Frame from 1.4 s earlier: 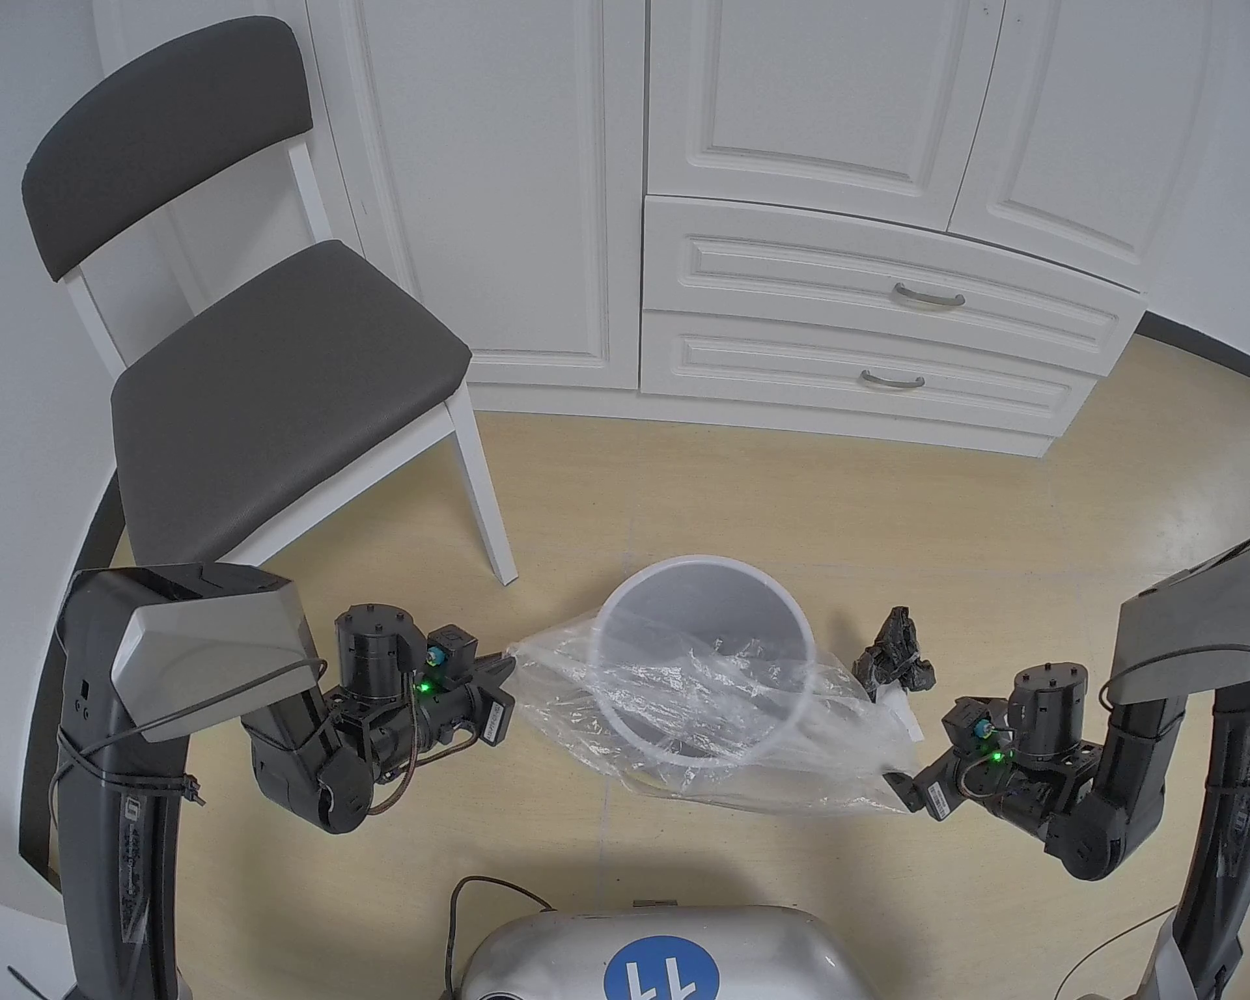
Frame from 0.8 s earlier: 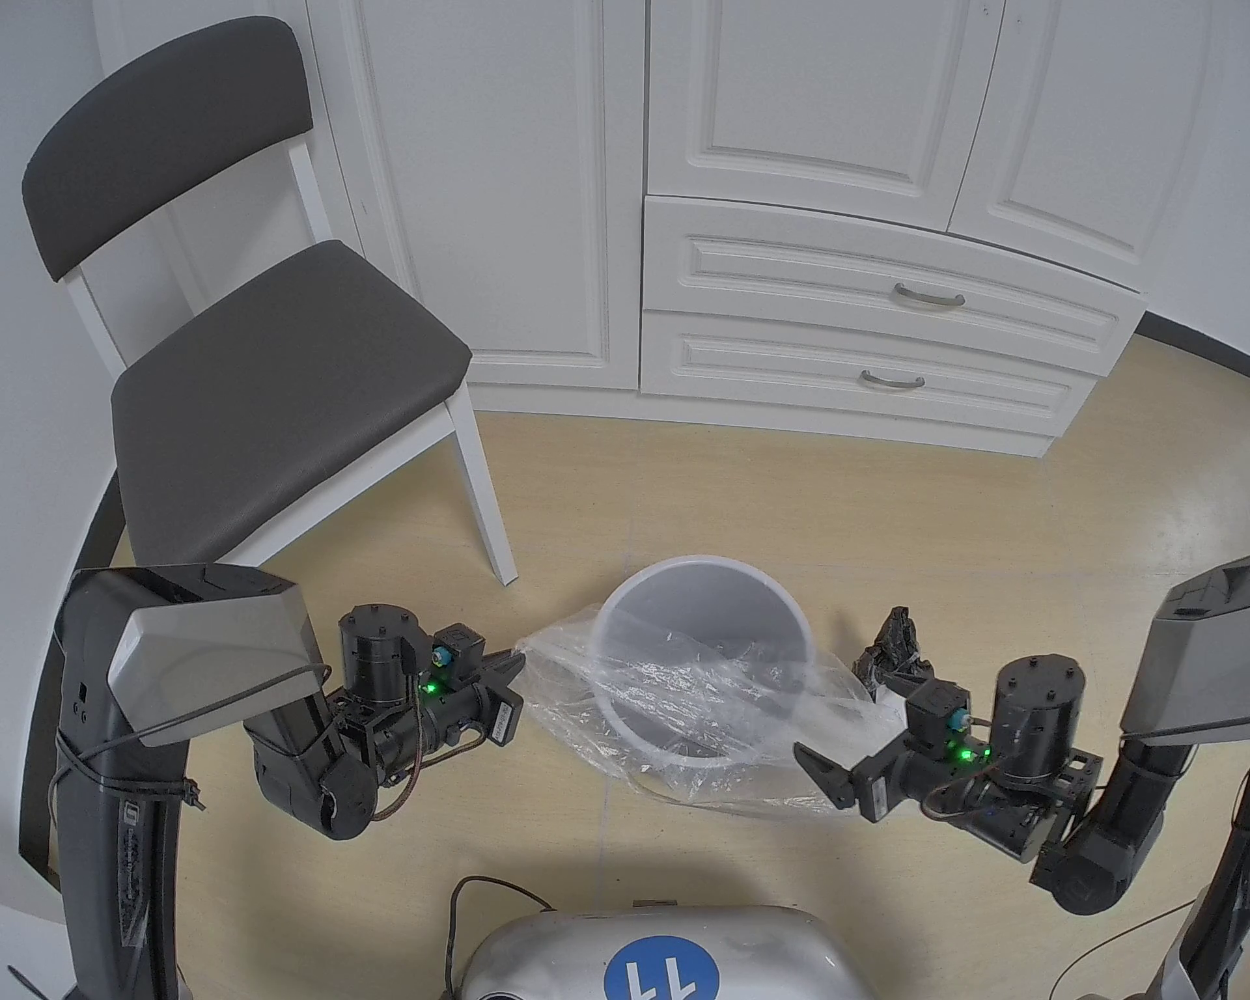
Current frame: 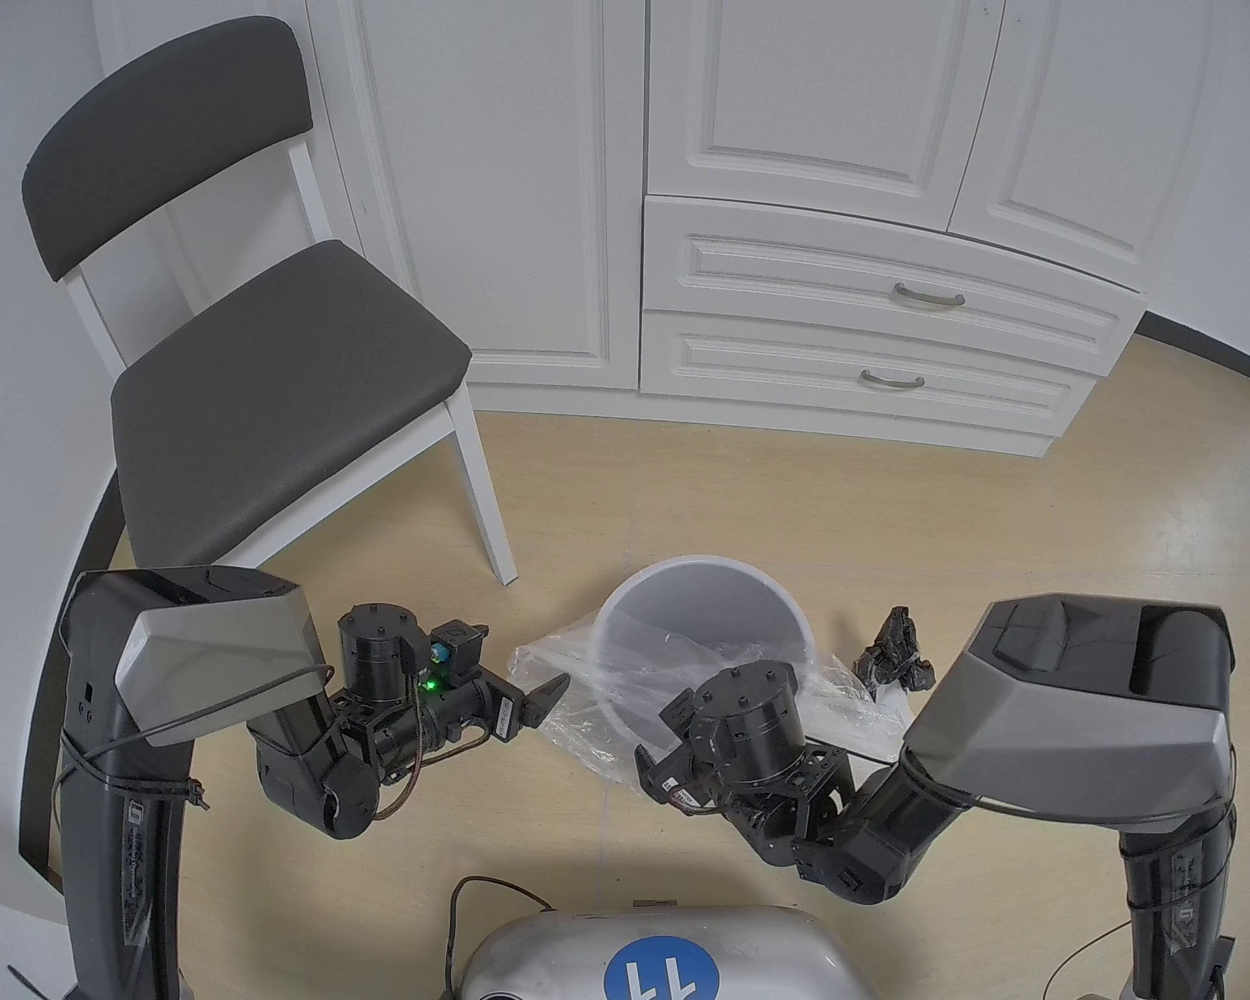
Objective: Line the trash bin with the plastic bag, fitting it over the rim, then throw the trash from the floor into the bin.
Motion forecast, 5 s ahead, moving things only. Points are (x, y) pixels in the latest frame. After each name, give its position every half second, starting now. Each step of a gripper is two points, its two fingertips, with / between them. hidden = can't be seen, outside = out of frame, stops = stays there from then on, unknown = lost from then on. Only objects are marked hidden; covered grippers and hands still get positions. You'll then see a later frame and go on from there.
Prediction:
clear plastic bag: (703, 703) (697, 689) (690, 674) (684, 660) (685, 644) (681, 644) (681, 644) (682, 644) stops
robot's left gripper: (487, 631)/(565, 676) (485, 633)/(563, 678) (485, 631)/(562, 676) (494, 603)/(573, 652) (496, 581)/(576, 631) (493, 572)/(574, 623) (490, 570)/(571, 620) (489, 561)/(573, 611) (481, 538)/(568, 586) stops
robot's right gripper: (645, 747)/(725, 676) (679, 733)/(757, 668) (726, 658)/(730, 655) (711, 515)/(715, 513) (707, 489)/(711, 488) (691, 494)/(718, 489) (665, 531)/(755, 503) (692, 591)/(797, 558) (723, 648)/(831, 618) (731, 659)/(831, 633) (803, 638)/(894, 615)

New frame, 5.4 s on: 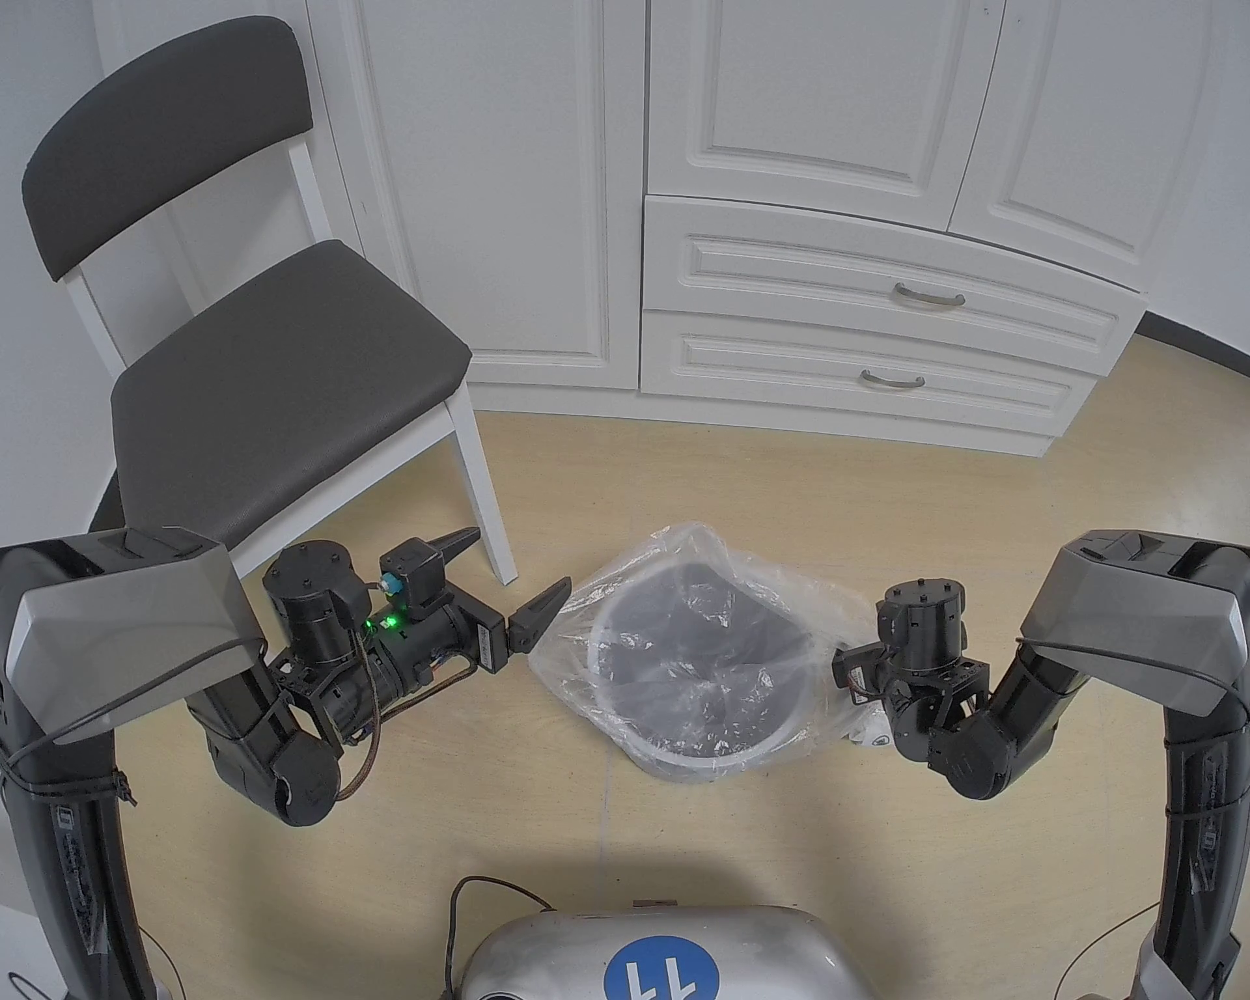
clear plastic bag: (701, 656) (713, 668) (725, 678) (720, 677) (715, 676) (710, 669) (706, 662) (702, 654) stops
robot's left gripper: (478, 534)/(566, 581) (478, 535)/(566, 583) (478, 537)/(565, 585) (479, 539)/(567, 588) (482, 542)/(570, 590) (484, 542)/(571, 590) (484, 542)/(572, 591) (485, 546)/(572, 595) (485, 548)/(572, 597) (497, 556)/(585, 609) (537, 582)/(626, 633)
robot's right gripper: (849, 643)/(935, 617) (886, 675)/(966, 634) (899, 715)/(975, 659) (880, 707)/(962, 658) (820, 640)/(912, 601) (792, 617)/(883, 587) (769, 579)/(861, 562) (756, 523)/(847, 522) (753, 494)/(843, 502) (754, 518)/(848, 518) (783, 520)/(885, 511)

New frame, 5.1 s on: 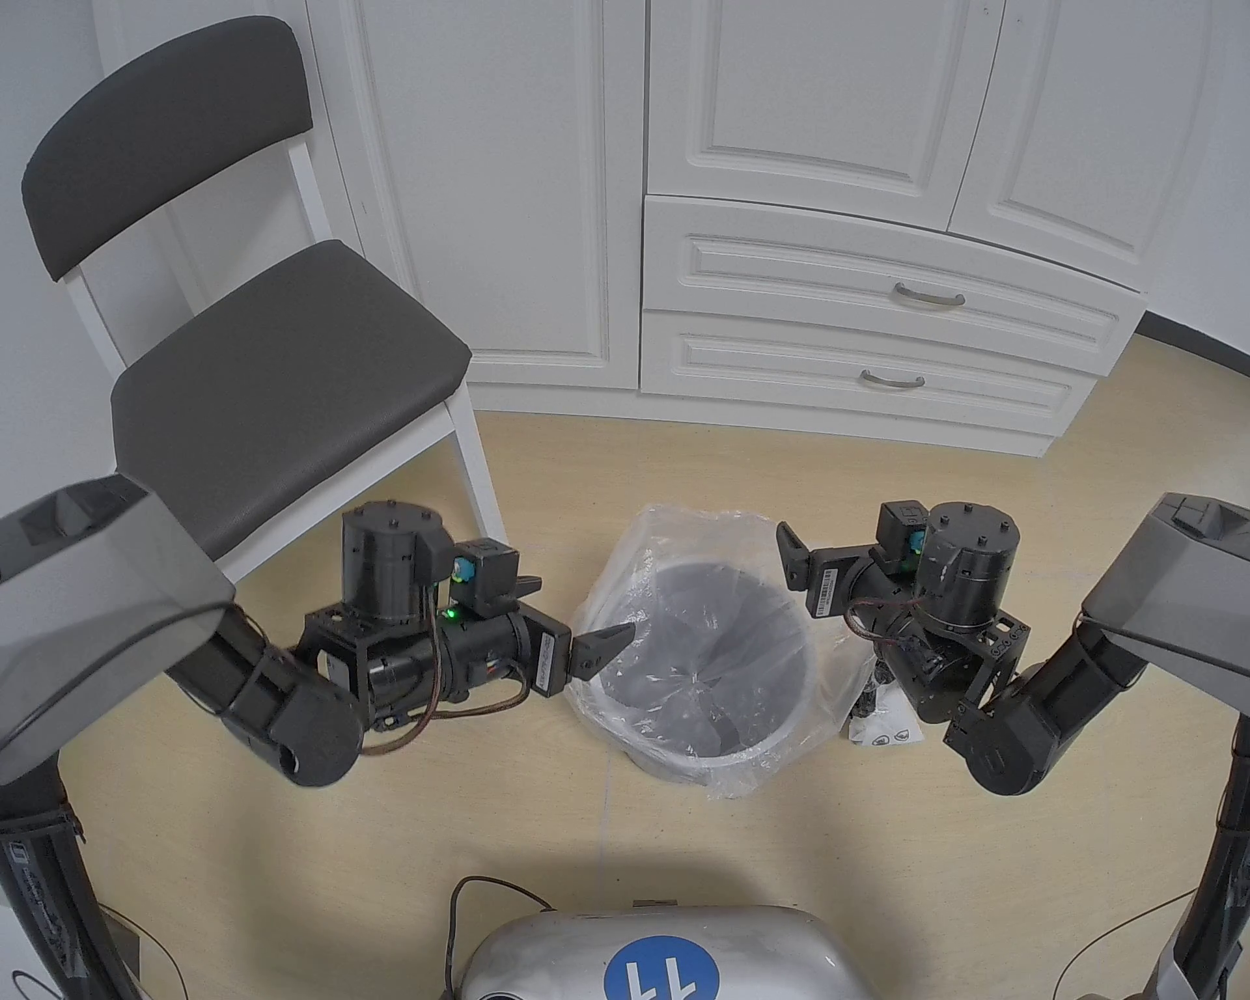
clear plastic bag: (709, 652) (709, 652) (709, 652) (709, 653) (705, 658) (699, 664) (699, 662) (702, 656) (700, 656) (695, 666) (686, 677)
robot's left gripper: (539, 580)/(630, 623) (531, 522)/(624, 536) (542, 560)/(626, 571) (526, 560)/(605, 568) (518, 567)/(595, 573) (516, 557)/(597, 564) (517, 550)/(598, 557) (513, 544)/(593, 548) (512, 542)/(590, 538) (507, 563)/(584, 562) (497, 574)/(573, 578)
robot's right gripper: (786, 528)/(887, 519) (792, 554)/(888, 550) (788, 579)/(875, 579) (795, 582)/(877, 587) (802, 593)/(881, 599) (755, 586)/(842, 590) (764, 552)/(850, 562) (788, 551)/(868, 564) (802, 559)/(878, 574) (799, 584)/(873, 597) (794, 606)/(868, 617)

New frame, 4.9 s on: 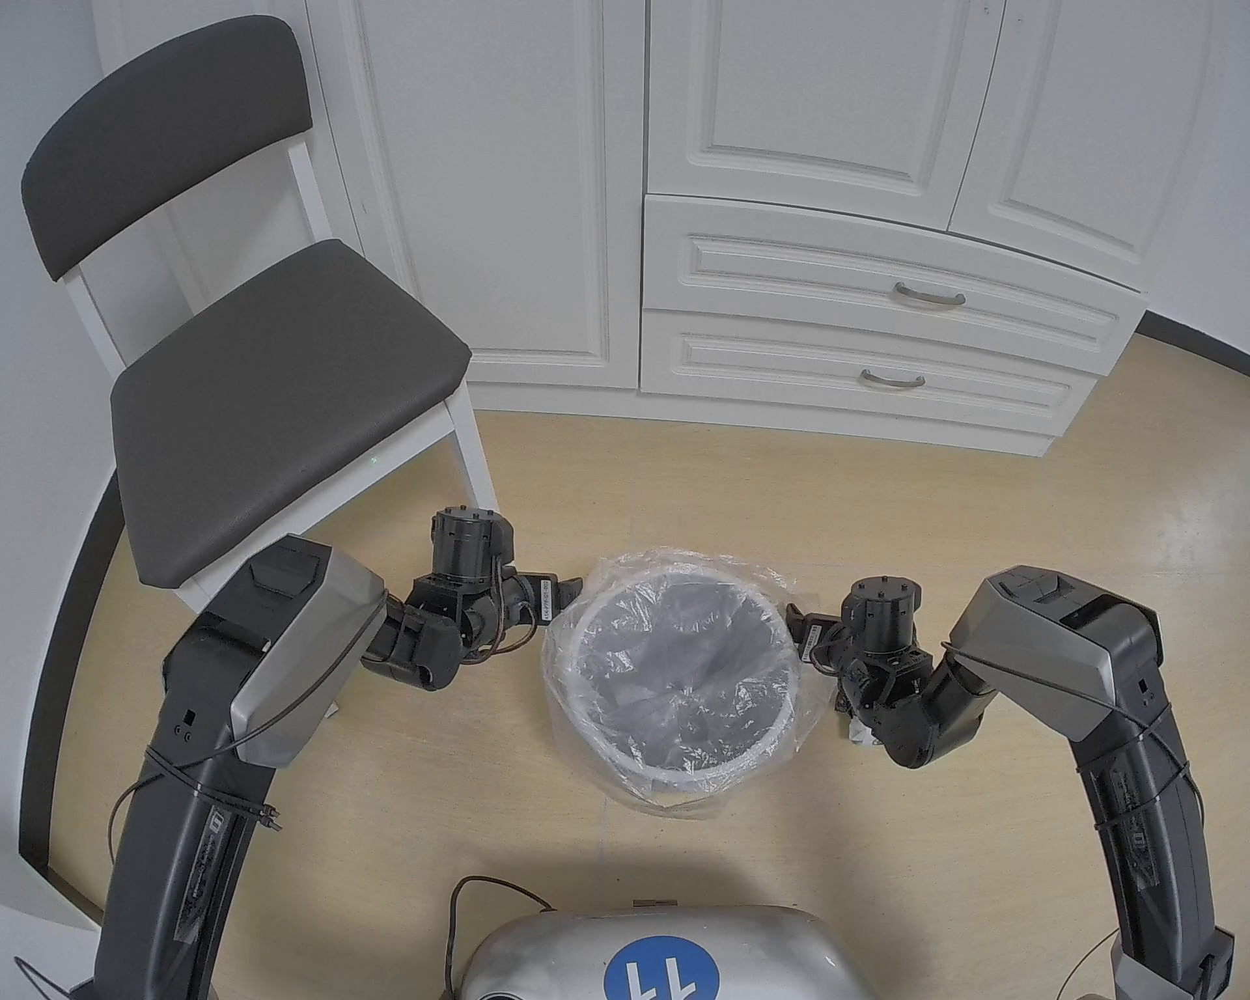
clear plastic bag: (685, 678) (692, 670) (693, 670) (693, 670) (688, 673) (679, 684) (675, 689) (673, 690) (667, 692) (648, 677) (645, 695)
white round trash bin: (684, 674) (684, 674) (684, 674) (684, 674) (684, 674) (684, 674) (684, 674) (684, 674) (682, 673) (652, 667) (649, 682)
robot's left gripper: (501, 576)/(577, 580) (477, 544)/(555, 545) (515, 562)/(593, 576) (511, 582)/(586, 603) (491, 575)/(566, 591) (487, 603)/(560, 620) (475, 583)/(548, 604) (495, 584)/(567, 624) (488, 574)/(558, 621) (492, 586)/(560, 636) (490, 604)/(554, 652)
robot's right gripper: (794, 608)/(868, 618) (797, 576)/(873, 591) (802, 579)/(881, 589) (816, 606)/(895, 611) (821, 608)/(897, 615) (814, 636)/(888, 640) (821, 633)/(898, 635) (806, 697)/(886, 677) (758, 752)/(840, 728) (688, 767)/(772, 745) (715, 797)/(797, 764)

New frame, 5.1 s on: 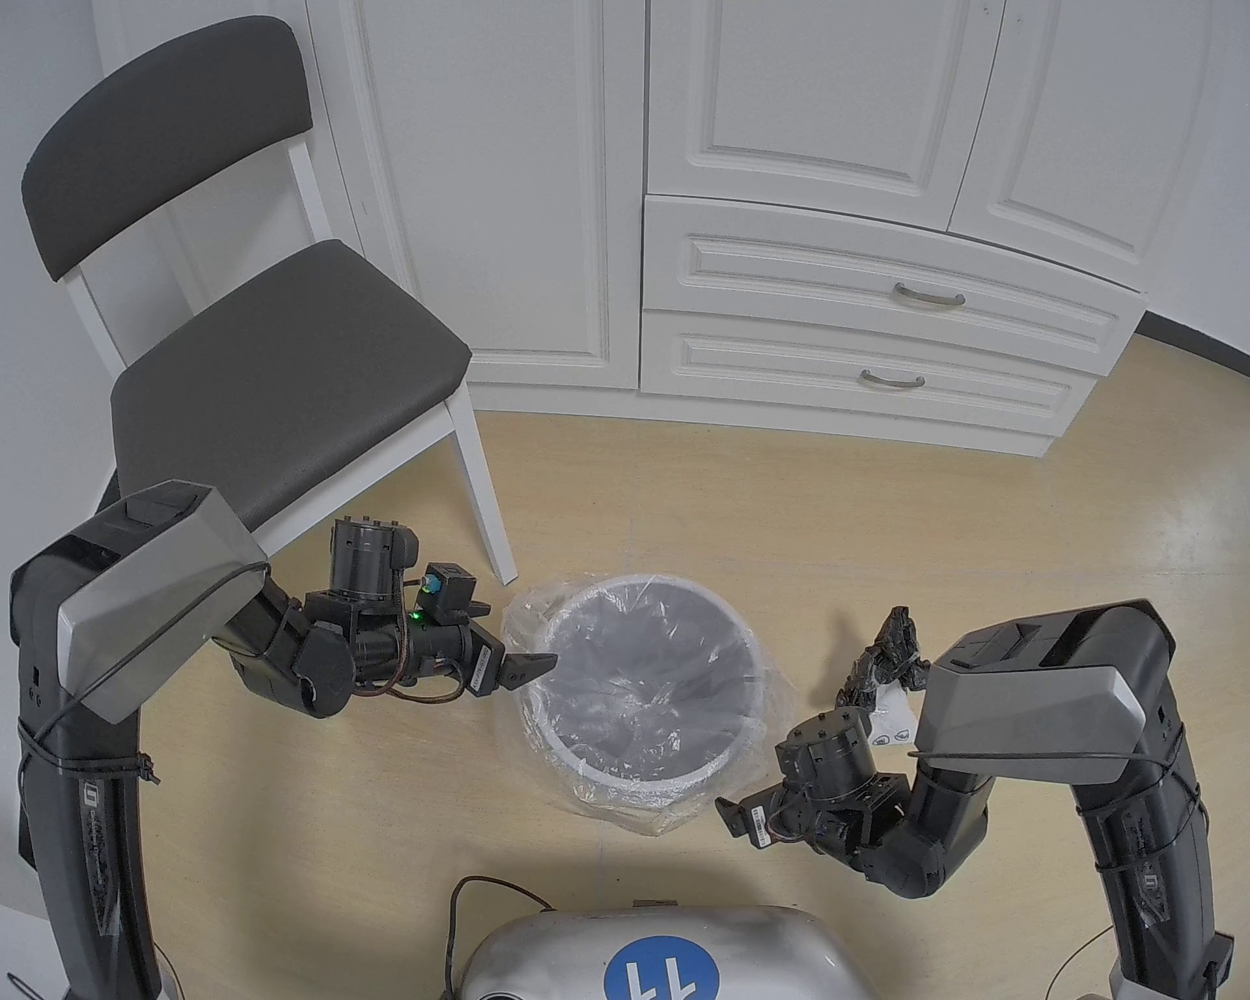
robot's left gripper: (488, 609)/(552, 657) (455, 634)/(514, 683) (460, 651)/(518, 698) (465, 671)/(524, 712) (474, 690)/(530, 733) (469, 687)/(525, 732) (456, 672)/(502, 731) (452, 608)/(507, 657) (472, 625)/(529, 665) (467, 634)/(523, 672) (468, 651)/(529, 683)
robot's right gripper: (723, 799)/(804, 764) (754, 792)/(835, 746) (747, 729)/(834, 691) (704, 666)/(795, 652) (687, 716)/(776, 697) (693, 787)/(781, 749) (701, 796)/(786, 759) (723, 783)/(806, 752) stops

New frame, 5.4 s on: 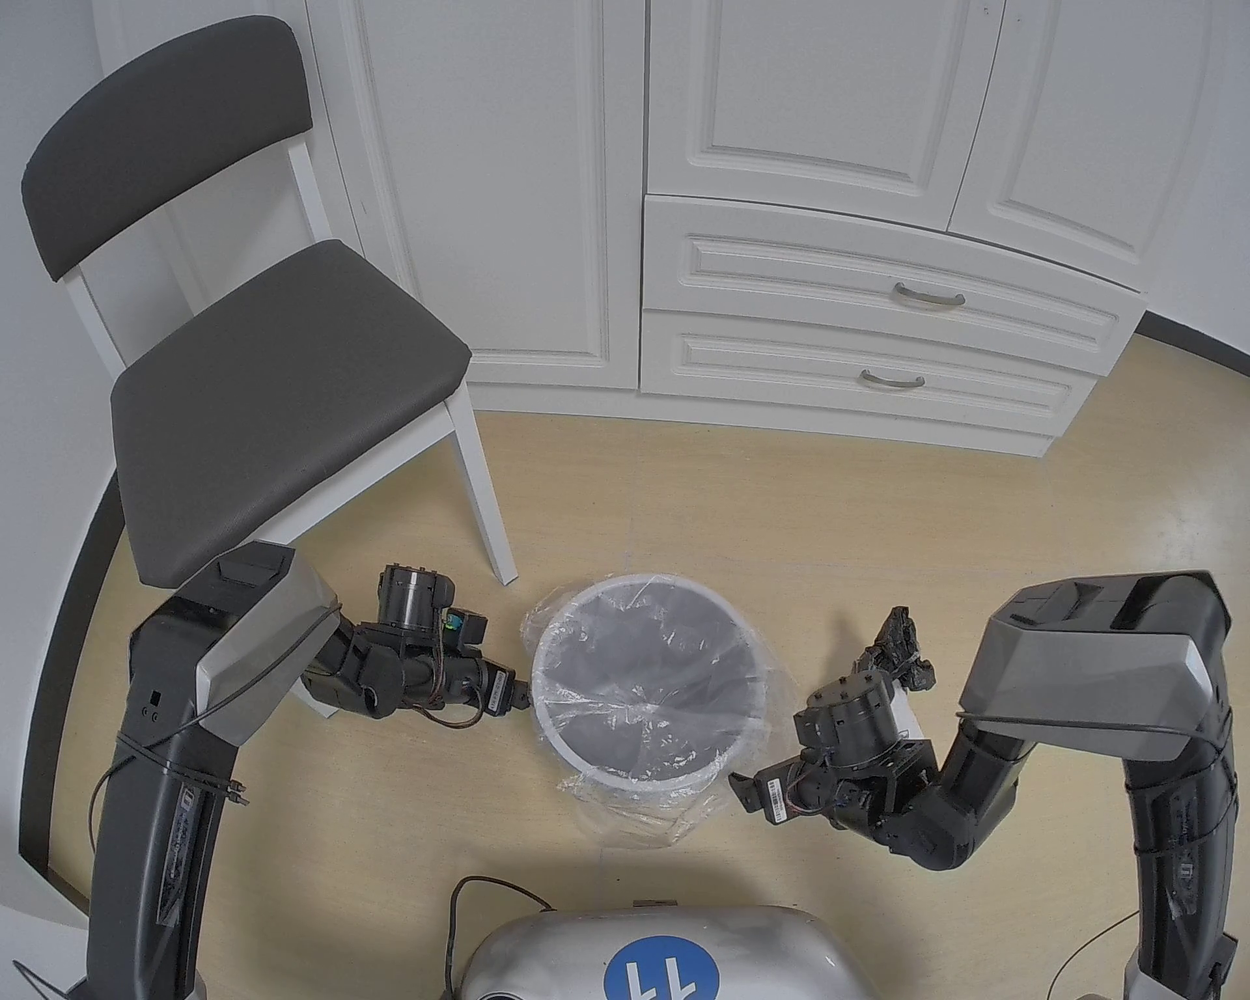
robot's left gripper: (486, 662)/(549, 689) (484, 671)/(546, 699) (481, 674)/(543, 702) (480, 675)/(542, 702) (480, 675)/(542, 702) (479, 675)/(541, 703) (450, 662)/(510, 691) (445, 657)/(504, 685) (439, 648)/(497, 675) (431, 636)/(490, 663) (429, 626)/(489, 653)
robot's right gripper: (737, 777)/(821, 743) (710, 703)/(801, 666) (616, 680)/(703, 638) (606, 735)/(686, 684) (597, 734)/(654, 698) (612, 714)/(617, 711) (572, 770)/(577, 767) (577, 796)/(581, 793) (529, 843)/(609, 787) (518, 827)/(608, 769) (590, 722)/(683, 683)

